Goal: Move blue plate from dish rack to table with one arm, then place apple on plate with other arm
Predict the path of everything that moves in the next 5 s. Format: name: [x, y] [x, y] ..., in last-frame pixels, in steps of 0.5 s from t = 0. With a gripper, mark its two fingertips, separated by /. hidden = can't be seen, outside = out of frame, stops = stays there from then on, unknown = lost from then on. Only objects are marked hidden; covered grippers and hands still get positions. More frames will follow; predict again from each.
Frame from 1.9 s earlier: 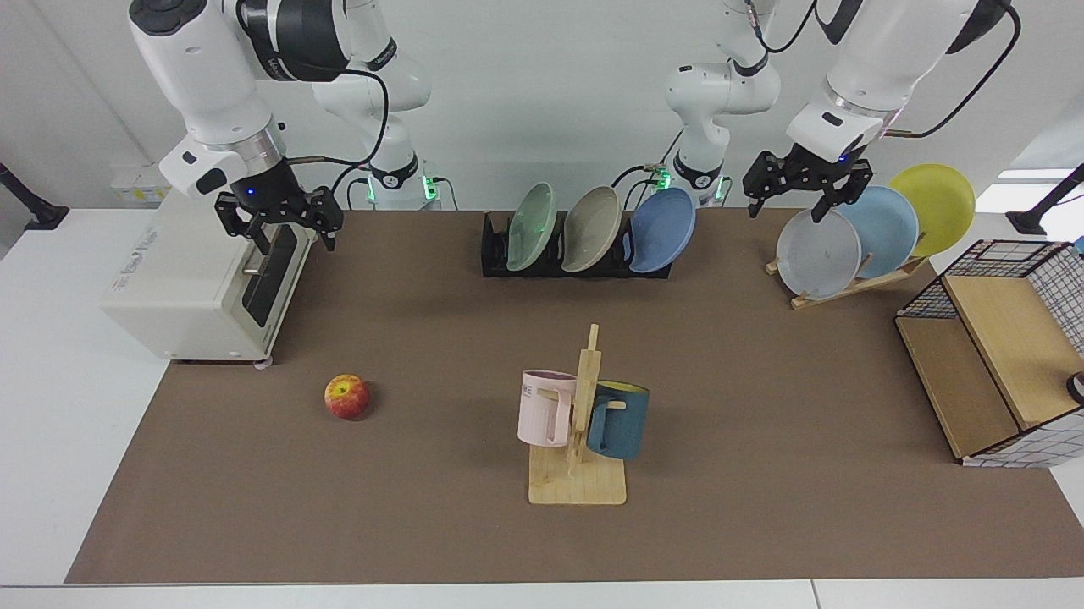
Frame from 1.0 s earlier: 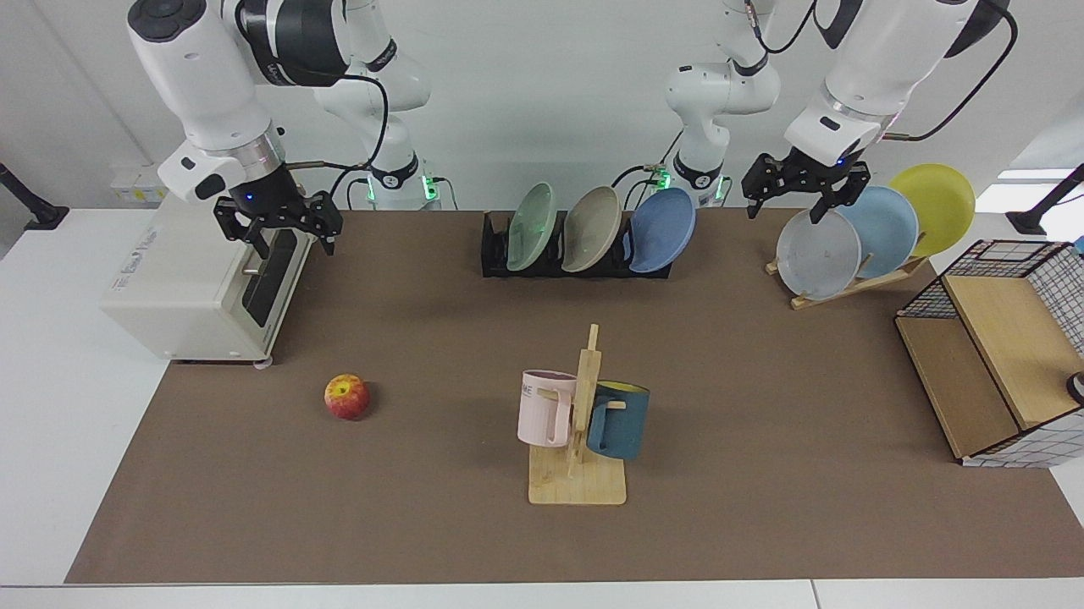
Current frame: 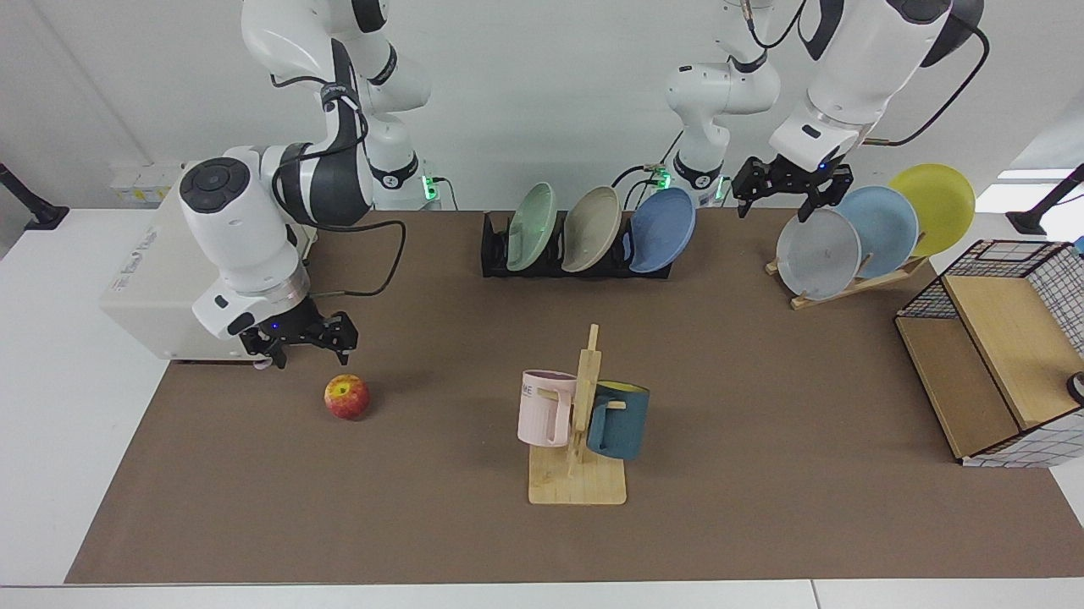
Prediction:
red apple: [347, 396] [347, 396] [347, 396] [347, 396] [346, 396] [343, 395] [336, 376] [323, 333] [320, 282] [332, 255] [355, 251]
blue plate: [661, 230] [661, 230] [661, 230] [661, 230] [657, 230] [661, 229] [668, 226] [693, 239] [696, 288] [662, 322] [624, 323]
robot's left gripper: [743, 215]/[799, 219] [699, 209]/[748, 214] [673, 215]/[716, 221] [664, 220]/[696, 225] [671, 221]/[677, 222] [676, 219]/[682, 220] [682, 214]/[688, 214] [705, 217]/[712, 217] [730, 278]/[736, 278] [687, 321]/[693, 322] [633, 319]/[638, 321]
robot's right gripper: [287, 366]/[344, 362] [301, 387]/[355, 384] [319, 397]/[369, 394] [325, 402]/[374, 399] [330, 402]/[373, 399] [333, 403]/[371, 401] [323, 387]/[363, 385] [310, 337]/[352, 335] [299, 289]/[343, 286] [315, 262]/[358, 258] [341, 258]/[384, 256]

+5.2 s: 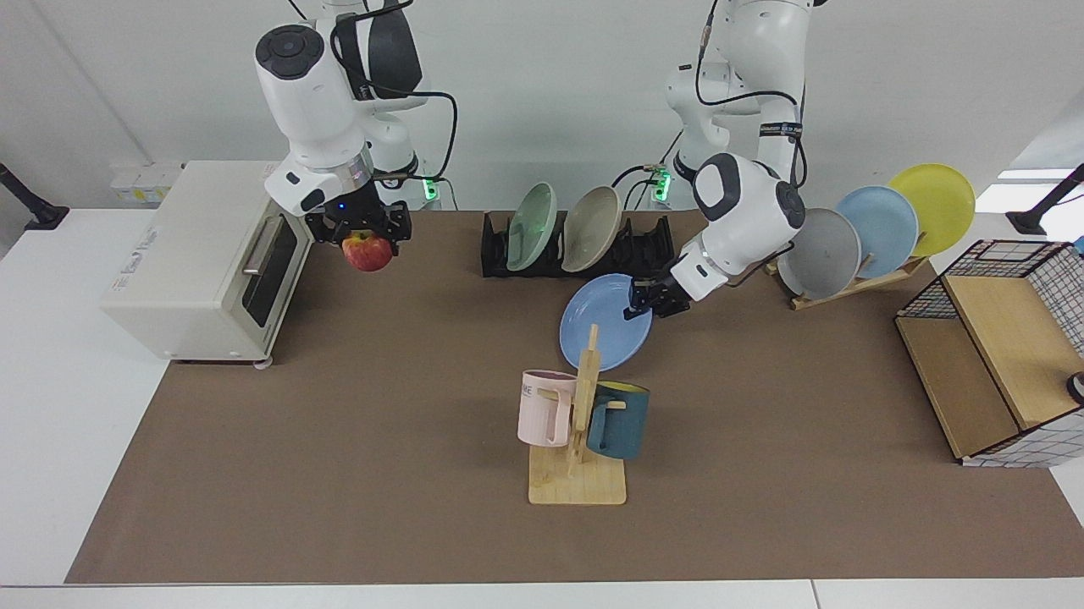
red apple: [368, 249] [396, 242] [412, 238] [428, 235] [454, 242] [500, 254] [544, 272] [564, 296] [568, 306] stops
blue plate: [606, 323] [591, 321] [572, 330] stops
robot's left gripper: [626, 318]/[631, 320] [611, 317]/[617, 318] [599, 312]/[630, 319] [614, 312]/[652, 320] [704, 274]/[754, 278] [737, 242]/[795, 246] [746, 241]/[805, 246] [748, 239]/[807, 244] [756, 229]/[816, 233] stops
robot's right gripper: [352, 256]/[395, 254] [380, 248]/[423, 248] [396, 244]/[437, 245] [412, 241]/[453, 242] [425, 245]/[466, 247] [482, 257]/[521, 261] [526, 271]/[562, 276] [549, 299]/[582, 305] [551, 309]/[583, 316] [550, 299]/[593, 309] [524, 289]/[573, 296]

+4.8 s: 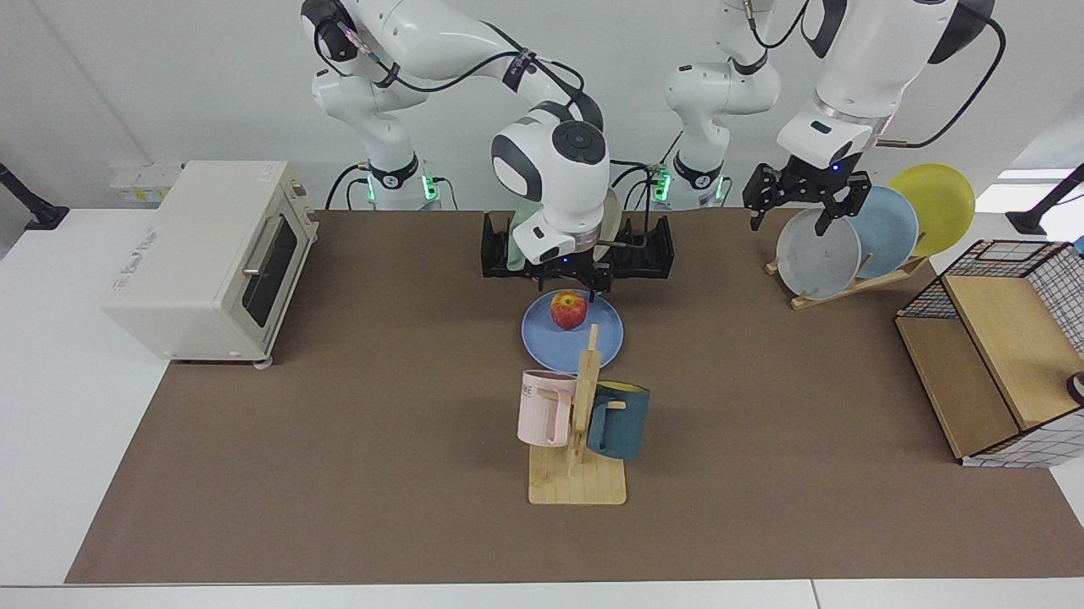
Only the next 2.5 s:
robot's right gripper: [545, 289]/[591, 300] [467, 283]/[520, 287] [353, 269]/[411, 269] [280, 251]/[341, 247] [275, 260]/[336, 258] [274, 261]/[334, 260]

